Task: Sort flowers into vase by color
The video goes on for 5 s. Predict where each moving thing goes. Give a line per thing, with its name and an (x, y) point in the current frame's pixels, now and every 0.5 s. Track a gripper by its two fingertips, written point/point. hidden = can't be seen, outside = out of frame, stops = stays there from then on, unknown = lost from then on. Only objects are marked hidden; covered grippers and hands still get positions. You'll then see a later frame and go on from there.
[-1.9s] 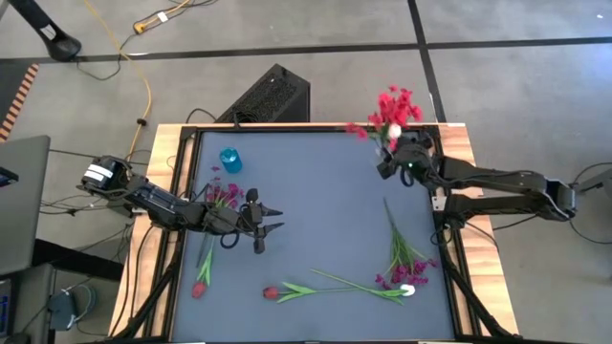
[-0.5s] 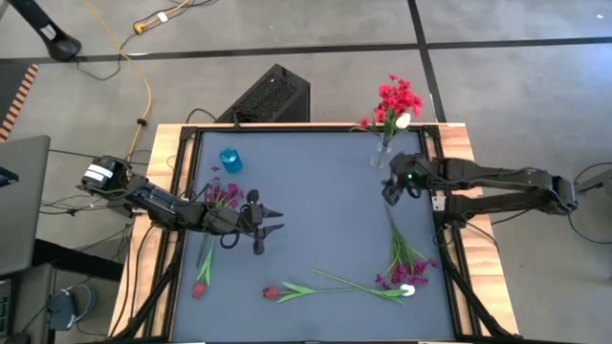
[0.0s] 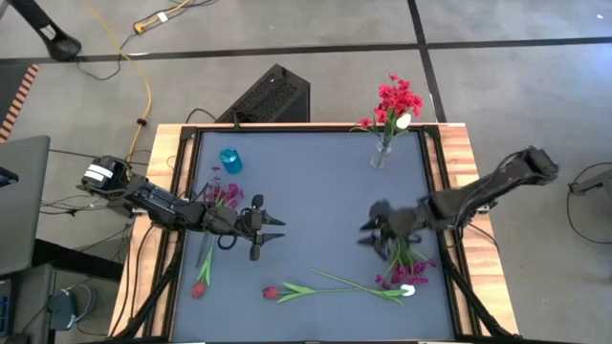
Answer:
white tulip: (377, 289) (377, 289) (377, 289) (377, 289) (369, 276) (349, 247) (337, 245) (332, 250) (332, 248) (338, 238) (386, 197)
purple flower bunch: (403, 256) (403, 256) (403, 256) (403, 256) (401, 252) (398, 234) stops
robot's left gripper: (285, 226)/(285, 235) (298, 254)/(296, 264) (338, 277)/(334, 286) (343, 274)/(340, 282) (331, 263)/(331, 264) (307, 242)/(307, 242) (294, 240)/(294, 240) (291, 250)/(291, 250) (290, 251)/(290, 251) (290, 251)/(290, 251) (297, 247)/(294, 254)
robot's right gripper: (357, 243)/(360, 230) (355, 292)/(357, 275) (373, 296)/(376, 279) (379, 295)/(383, 278) (379, 289)/(382, 272) (373, 283)/(377, 266) (338, 260)/(345, 243) (301, 262)/(302, 242) (293, 265)/(293, 247) (291, 251)/(291, 250) (336, 221)/(336, 220)

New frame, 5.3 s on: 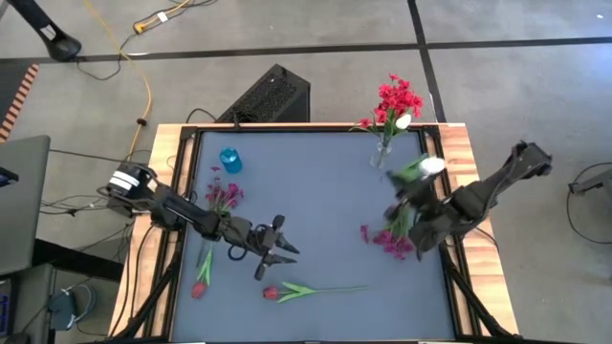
white tulip: (415, 173) (445, 154) (438, 146) (427, 166) (416, 186) (408, 159) (403, 137) (405, 138) (396, 140) (400, 134) (405, 121)
robot's right gripper: (387, 172)/(388, 172) (413, 149)/(414, 149) (413, 159)/(413, 159) (407, 186)/(407, 186) (376, 206)/(376, 206) (369, 155)/(370, 155) (388, 138)/(388, 137) (388, 135)/(389, 134) (382, 138)/(382, 138) (381, 137)/(381, 137) (387, 134)/(388, 134)

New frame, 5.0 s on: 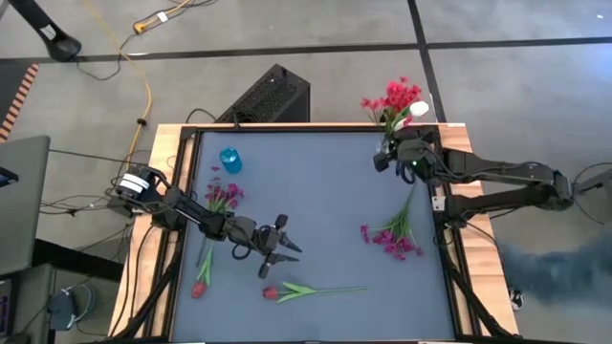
white tulip: (405, 121) (401, 120) (393, 121) (394, 125) (399, 125) (407, 129) (405, 128) (405, 131) (407, 135) stops
white tulip: (393, 135) (394, 132) (394, 131) (396, 134) (399, 136) (408, 140) (405, 137) (405, 140) (407, 144) stops
red flower bunch: (394, 109) (395, 108) (395, 108) (397, 110) (398, 110) (404, 115) (397, 115) (397, 117) (400, 119) stops
clear glass vase: (381, 156) (381, 156) (381, 156) (382, 157) (384, 160) (388, 164) stops
robot's right gripper: (387, 134)/(388, 134) (386, 135)/(387, 135) (381, 140)/(382, 140) (384, 143)/(386, 142) (385, 148)/(390, 145) (383, 160)/(393, 153) (384, 161)/(394, 154) (391, 172)/(401, 165) (401, 196)/(409, 187) (419, 223)/(415, 210) (416, 236)/(408, 226)

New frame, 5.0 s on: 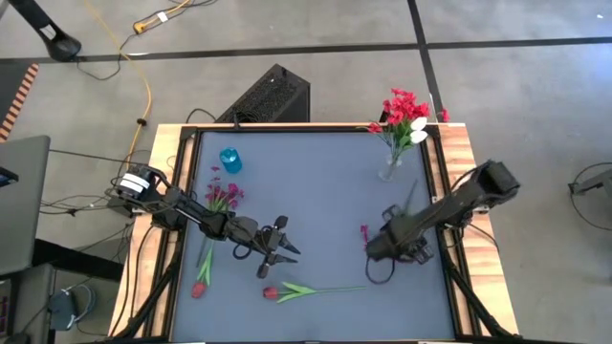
purple flower bunch: (395, 231) (395, 231) (395, 233) (358, 242) (353, 190) (324, 200) (313, 207) (314, 214) (312, 209) (306, 210) (294, 188)
robot's left gripper: (300, 255)/(297, 262) (299, 256)/(297, 263) (298, 256)/(296, 263) (293, 251)/(291, 258) (293, 246)/(290, 254) (302, 234)/(300, 242) (298, 252)/(294, 259) (301, 231)/(300, 239) (302, 228)/(301, 236) (302, 232)/(301, 233) (294, 219)/(294, 219)
robot's right gripper: (416, 236)/(408, 226) (413, 215)/(402, 208) (406, 219)/(399, 214) (373, 231)/(372, 229) (341, 205)/(341, 204) (310, 215)/(310, 214) (306, 219)/(306, 218) (308, 228)/(308, 227) (302, 219)/(302, 217) (301, 223)/(300, 220) (317, 224)/(316, 210)

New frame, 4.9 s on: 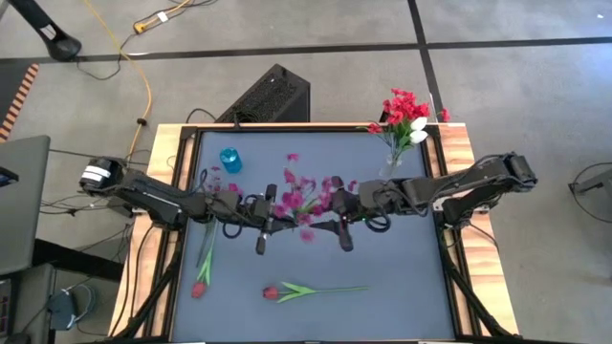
purple flower bunch: (301, 202) (263, 132) (248, 116) (239, 113) (230, 110) (221, 116) stops
robot's left gripper: (298, 223)/(298, 223) (264, 162)/(264, 162) (238, 128)/(238, 128) (231, 135)/(231, 135) (229, 136)/(229, 136) (226, 146)/(228, 147) (225, 146)/(229, 149) (222, 152)/(226, 155) (226, 187)/(229, 189) (231, 216)/(233, 219) (213, 234)/(216, 238)
robot's right gripper: (310, 226)/(309, 213) (332, 236)/(332, 221) (323, 261)/(322, 247) (316, 262)/(315, 247) stops

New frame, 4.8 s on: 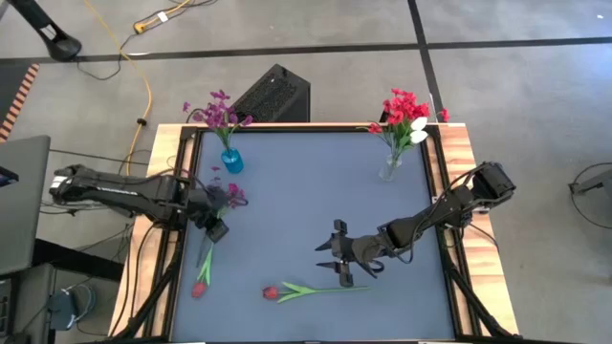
purple flower bunch: (217, 208) (216, 208) (215, 207) (230, 201) (256, 192) (281, 182) (279, 166) (259, 144) (238, 123) stops
red tulip: (206, 264) (206, 264) (206, 264) (210, 263) (218, 262) (225, 260) stops
robot's left gripper: (221, 230)/(224, 233) (206, 234)/(210, 237) (202, 232)/(205, 236) (205, 232)/(208, 236) (230, 221)/(230, 221) (260, 189)/(260, 189) (247, 161)/(247, 161) (248, 143)/(248, 143) (232, 135)/(232, 135) stops

